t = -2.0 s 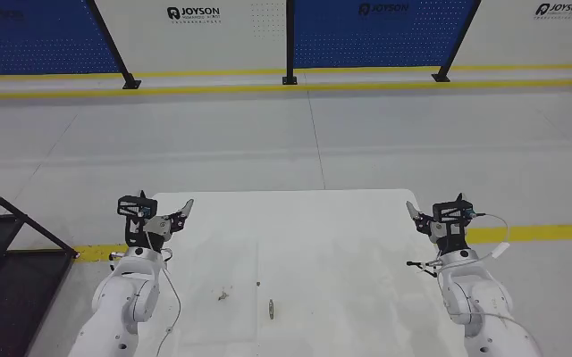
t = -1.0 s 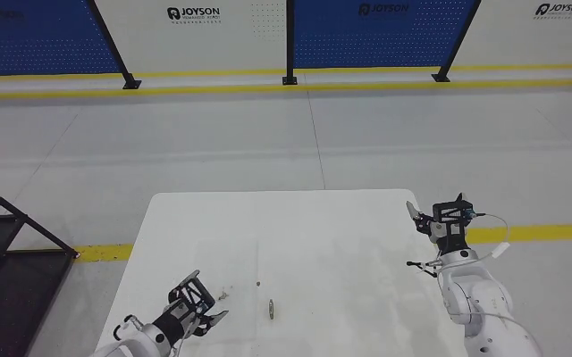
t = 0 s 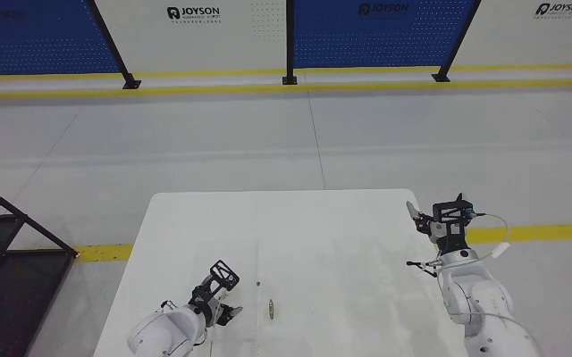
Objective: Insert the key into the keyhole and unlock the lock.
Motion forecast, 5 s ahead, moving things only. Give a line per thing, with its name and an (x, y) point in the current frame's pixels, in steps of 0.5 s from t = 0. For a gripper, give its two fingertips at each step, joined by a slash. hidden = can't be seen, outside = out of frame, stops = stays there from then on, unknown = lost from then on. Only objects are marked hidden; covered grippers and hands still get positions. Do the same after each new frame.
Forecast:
small silver key: (223, 295) (223, 295) (223, 295) (223, 295) hidden hidden hidden (212, 295) (206, 296) stops
robot's left gripper: (207, 277)/(243, 313) (206, 283)/(243, 315) (216, 286)/(236, 301) (218, 288)/(232, 298) (223, 292)/(224, 293) (221, 290)/(222, 291) (223, 285)/(224, 285) (210, 293)/(210, 293) stops
robot's right gripper: (407, 206)/(464, 201) (407, 206)/(464, 201) (407, 206)/(464, 201) (407, 206)/(464, 201) (407, 206)/(464, 201) (407, 206)/(464, 201) (407, 206)/(464, 201) (372, 235)/(423, 218) (296, 330)/(325, 284) (266, 336)/(296, 292) (262, 319)/(279, 297)

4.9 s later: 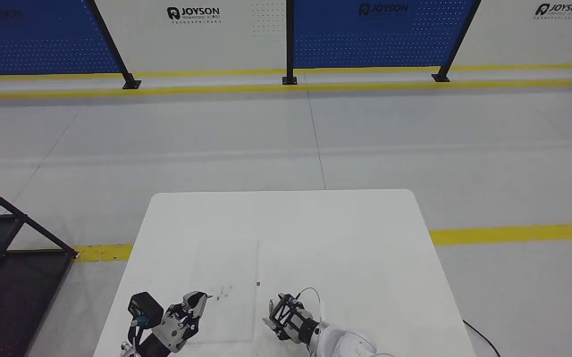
small silver key: (206, 296) (206, 296) (209, 295) (229, 296) (251, 299) (254, 298) (259, 294) (265, 288) (270, 283) stops
brass padlock: (271, 309) (273, 308) (285, 286) (324, 266) (324, 268) (322, 267) (315, 269) (304, 272) (295, 275) (293, 275) (290, 277)
robot's left gripper: (206, 293)/(207, 294) (206, 293)/(207, 294) (209, 292)/(209, 292) (227, 293)/(228, 294) (248, 297)/(248, 297) (251, 294)/(251, 295) (252, 285)/(253, 285) (257, 286)/(257, 287) (264, 280)/(264, 281) stops
robot's right gripper: (261, 323)/(283, 295) (266, 312)/(272, 303) (281, 285)/(282, 284) (321, 265)/(321, 264) (321, 266)/(321, 265) (319, 266)/(319, 265) (303, 267)/(304, 266) (297, 270)/(297, 269) (292, 273)/(292, 272) (291, 272)/(291, 271) (287, 275)/(287, 274)

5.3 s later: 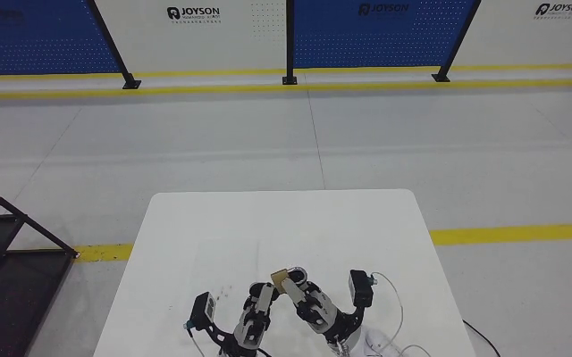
robot's left gripper: (269, 283)/(269, 283) (267, 274)/(270, 294) (268, 279)/(270, 287) (274, 288)/(274, 289) (274, 295)/(274, 295) (274, 293)/(274, 293) (271, 286)/(277, 302) (275, 290)/(277, 298) (275, 295)/(275, 295) (267, 304)/(268, 305) (270, 285)/(278, 307)

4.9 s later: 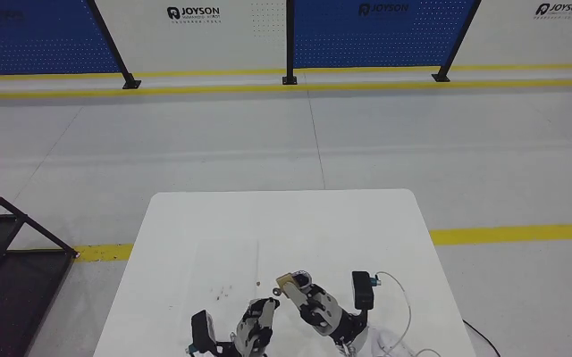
small silver key: (280, 290) (280, 292) (280, 294) (277, 297) (275, 300) (274, 300) (273, 299) (272, 299) (272, 297) (274, 294) (278, 287)
brass padlock: (292, 283) (292, 284) (291, 285) (288, 289) (286, 290) (287, 291) (286, 293) (285, 293) (287, 294) (291, 292) (294, 284)
robot's left gripper: (270, 294)/(274, 303) (267, 285)/(267, 316) (272, 295)/(269, 313) (274, 295)/(272, 310) (274, 303)/(274, 304) (274, 302)/(274, 303) (269, 300)/(269, 301) (271, 300)/(271, 300) (271, 298)/(272, 298) (271, 298)/(271, 298) (226, 275)/(265, 321)
robot's right gripper: (286, 281)/(287, 279) (289, 281)/(290, 280) (286, 284)/(286, 283) (282, 288)/(282, 287) (279, 290)/(280, 289) (278, 292)/(279, 291) (278, 293)/(278, 291) (275, 294)/(276, 293) (275, 295)/(276, 294) (275, 295)/(276, 294) (287, 282)/(287, 281)

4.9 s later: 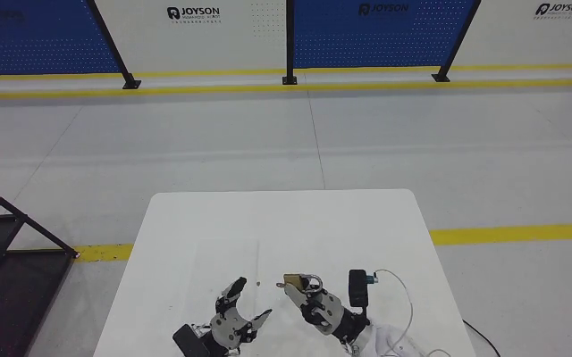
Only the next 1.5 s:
small silver key: (282, 285) (261, 295) (246, 310) (234, 321)
brass padlock: (299, 283) (272, 287) (254, 300) (240, 311)
robot's left gripper: (238, 277)/(272, 315) (202, 284)/(231, 334) (181, 281)/(208, 332) (181, 284)/(208, 336)
robot's right gripper: (287, 282)/(287, 281) (262, 293)/(263, 292) (235, 324)/(236, 324) (222, 327)/(241, 314)

